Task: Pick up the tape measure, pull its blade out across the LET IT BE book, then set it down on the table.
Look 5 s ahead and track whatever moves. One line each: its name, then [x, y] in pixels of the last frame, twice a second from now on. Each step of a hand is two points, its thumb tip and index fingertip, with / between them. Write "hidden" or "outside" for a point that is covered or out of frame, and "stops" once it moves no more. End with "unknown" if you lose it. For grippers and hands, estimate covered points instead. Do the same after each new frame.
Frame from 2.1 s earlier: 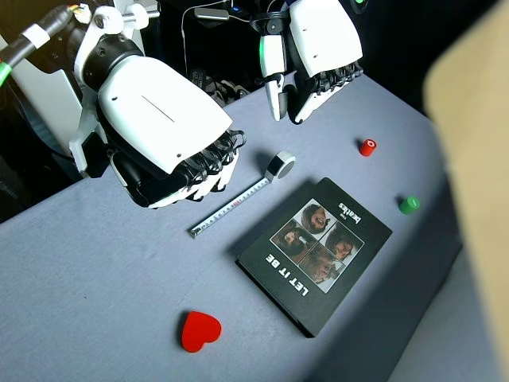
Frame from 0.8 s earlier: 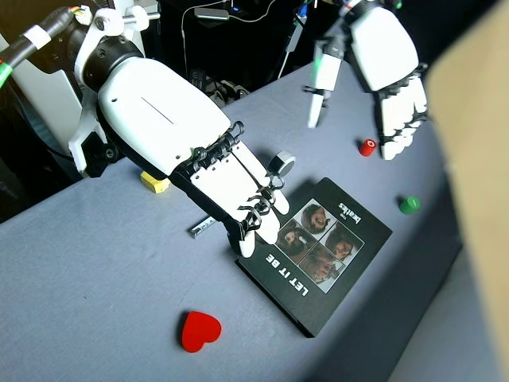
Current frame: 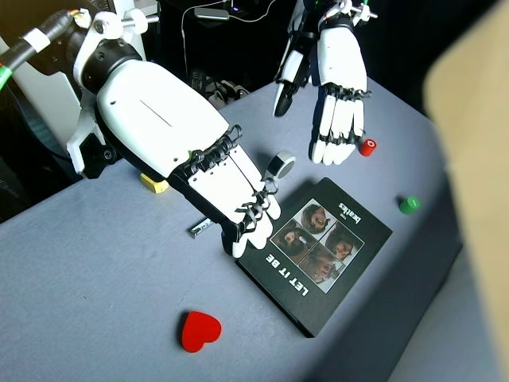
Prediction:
grey tape measure: [280, 166] [280, 166] [280, 166] [280, 166] [280, 166] [280, 165] [280, 163] [281, 161] [335, 155] [387, 156] [381, 153]
left robot hand: [229, 165]/[277, 216] [229, 165]/[277, 215] [229, 165]/[276, 214] [229, 165]/[276, 213] [229, 165]/[276, 213] [229, 165]/[277, 212] [229, 165]/[276, 212] [229, 165]/[276, 211] [264, 163]/[308, 209] [306, 171]/[340, 213] [348, 163]/[391, 211]
right robot hand: [278, 115]/[316, 161] [264, 122]/[295, 168] [256, 132]/[283, 177] [257, 141]/[285, 185] [261, 146]/[287, 188] [263, 149]/[287, 187] [265, 152]/[283, 181] [268, 155]/[280, 175] [321, 150]/[332, 177] [371, 152]/[390, 176] [367, 149]/[383, 174]

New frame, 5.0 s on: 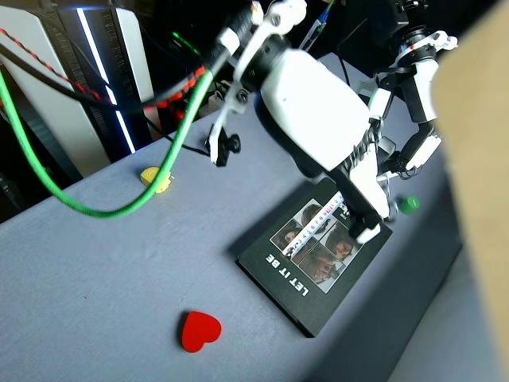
left robot hand: [348, 163]/[391, 211] [340, 185]/[379, 228] [317, 215]/[357, 247] [311, 218]/[351, 247] [311, 223]/[352, 251] [311, 228]/[352, 254] [311, 229]/[352, 254] [311, 230]/[349, 253] [311, 232]/[318, 238] [307, 239]/[313, 245] [301, 255]/[307, 262]

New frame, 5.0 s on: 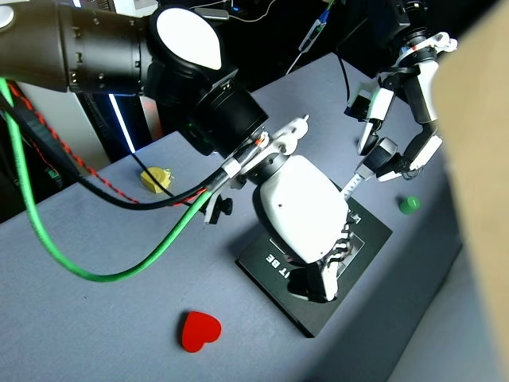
grey tape measure: [379, 156] [379, 156] [379, 156] [379, 156] [379, 156] [379, 156] [379, 156] [377, 156] [372, 159] [373, 167] [379, 173]
left robot hand: [301, 255]/[307, 262] [296, 263]/[302, 270] [287, 280]/[293, 286] [278, 298]/[285, 304] [270, 317]/[276, 323] [267, 321]/[273, 327] [264, 323]/[272, 332] [261, 321]/[277, 339] [261, 287]/[293, 320] [257, 251]/[295, 277] [263, 226]/[306, 248]
right robot hand: [362, 153]/[379, 177] [362, 153]/[380, 178] [362, 153]/[380, 178] [362, 153]/[381, 178] [362, 153]/[382, 179] [362, 153]/[381, 179] [362, 153]/[380, 179] [361, 153]/[378, 178] [357, 155]/[373, 178] [360, 163]/[373, 185] [366, 167]/[379, 189]

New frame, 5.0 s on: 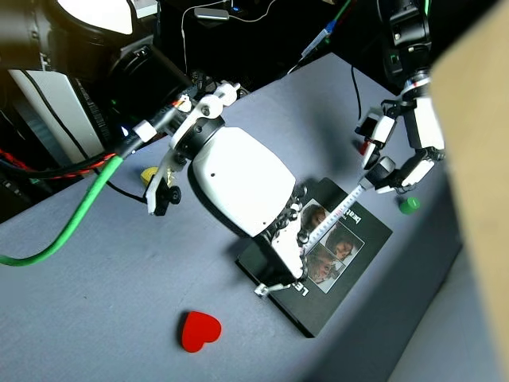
grey tape measure: [379, 173] [379, 173] [373, 174] [373, 166] [375, 158] [358, 141] [328, 135] [319, 145] [320, 151] [320, 157] [321, 162]
left robot hand: [262, 227]/[304, 248] [275, 222]/[326, 244] [277, 220]/[331, 242] [276, 219]/[331, 240] [276, 218]/[330, 238] [276, 218]/[329, 236] [276, 214]/[330, 231] [275, 212]/[329, 228] [275, 209]/[328, 226] [275, 206]/[327, 224] [273, 202]/[321, 222]
right robot hand: [366, 167]/[379, 189] [367, 168]/[380, 189] [360, 168]/[374, 189] [360, 161]/[374, 183] [361, 153]/[376, 175] [346, 135]/[359, 158] [317, 129]/[327, 151] [308, 139]/[318, 160] [326, 140]/[347, 165] [348, 139]/[382, 169] [368, 141]/[411, 172]

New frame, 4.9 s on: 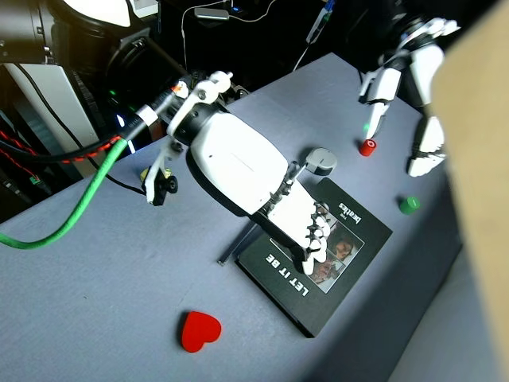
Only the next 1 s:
left robot hand: [274, 203]/[326, 223] [264, 198]/[278, 217] [260, 195]/[262, 212]
right robot hand: [368, 138]/[414, 173] [362, 160]/[392, 167] [317, 160]/[335, 166]

